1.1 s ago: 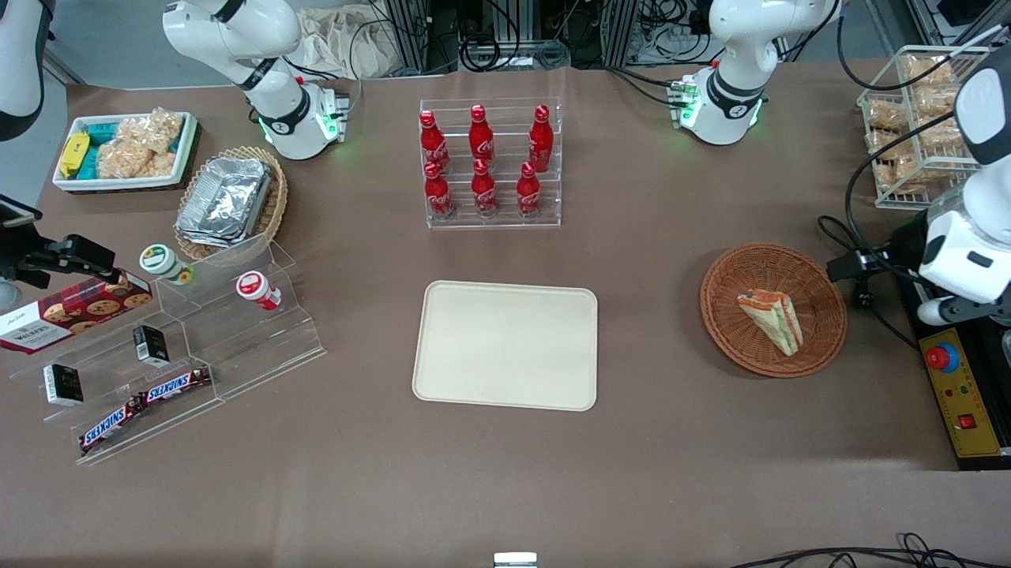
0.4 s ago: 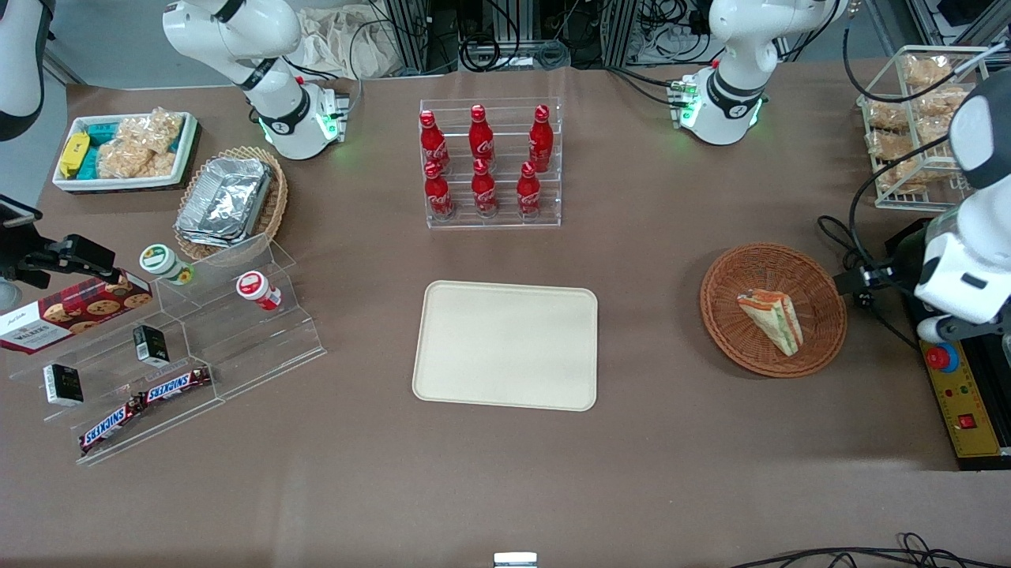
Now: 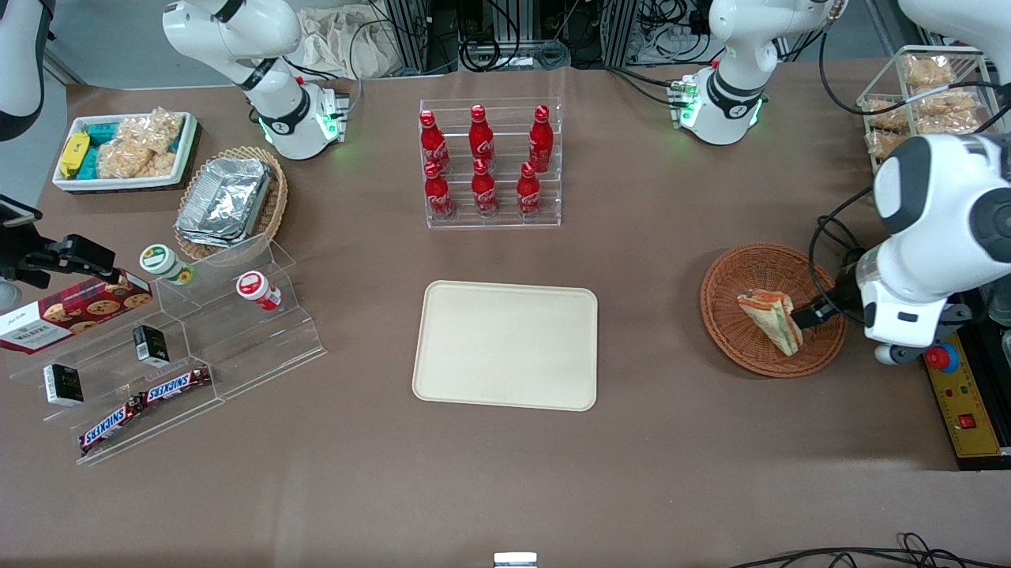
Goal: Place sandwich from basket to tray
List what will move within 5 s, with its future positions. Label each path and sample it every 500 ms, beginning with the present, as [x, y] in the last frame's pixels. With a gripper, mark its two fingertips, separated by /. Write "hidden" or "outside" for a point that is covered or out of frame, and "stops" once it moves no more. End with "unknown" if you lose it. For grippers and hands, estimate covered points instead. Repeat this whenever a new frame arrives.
wrapped triangular sandwich: [773, 320] [773, 320] [773, 320] [773, 320] [787, 316] [790, 315] [750, 325] hidden hidden hidden hidden
gripper: [802, 325]/[843, 297] [771, 333]/[802, 303] [769, 327]/[798, 299] [770, 331]/[798, 303] [778, 324]/[788, 314] [816, 316]/[822, 312] [743, 327]/[751, 324] [601, 344]/[609, 343] [570, 344]/[576, 344] [565, 345]/[573, 345] [555, 348]/[584, 347]

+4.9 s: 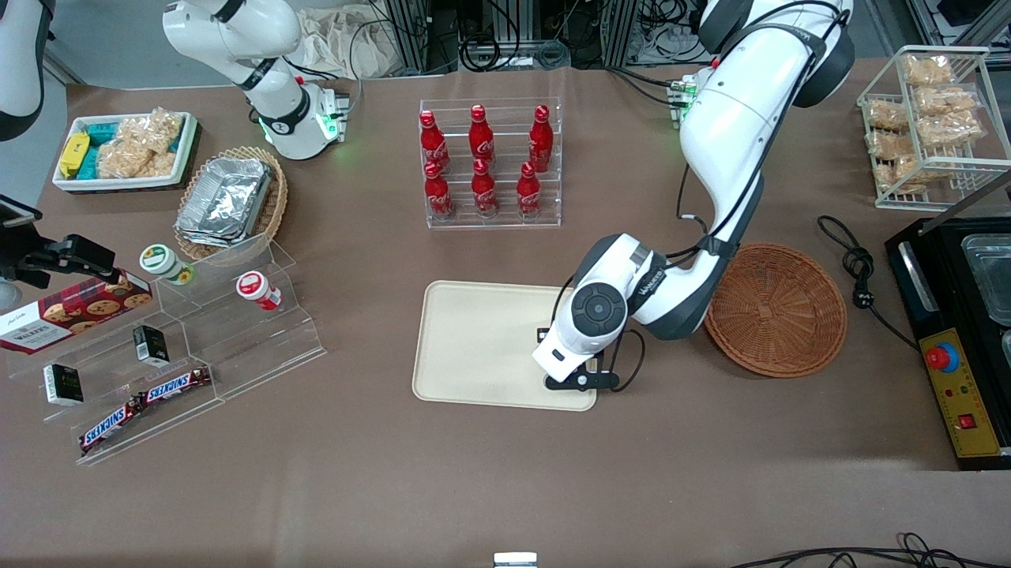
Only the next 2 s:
gripper: [558, 347]/[580, 346] [564, 349]/[611, 345] [648, 319]/[701, 308] [750, 292]/[801, 268] [827, 278]/[883, 262]

